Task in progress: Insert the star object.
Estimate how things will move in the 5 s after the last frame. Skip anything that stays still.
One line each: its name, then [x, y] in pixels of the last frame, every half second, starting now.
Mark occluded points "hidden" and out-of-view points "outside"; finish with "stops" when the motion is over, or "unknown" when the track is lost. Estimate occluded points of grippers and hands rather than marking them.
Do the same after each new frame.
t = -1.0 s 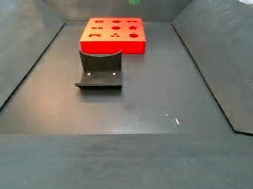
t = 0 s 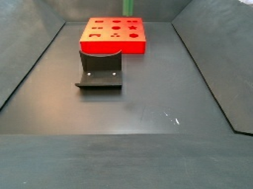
green star peg: [128, 7] [126, 9] [128, 10] [131, 12] [133, 12] [131, 11] [128, 9] [130, 10] [132, 12] [133, 13] [133, 14]

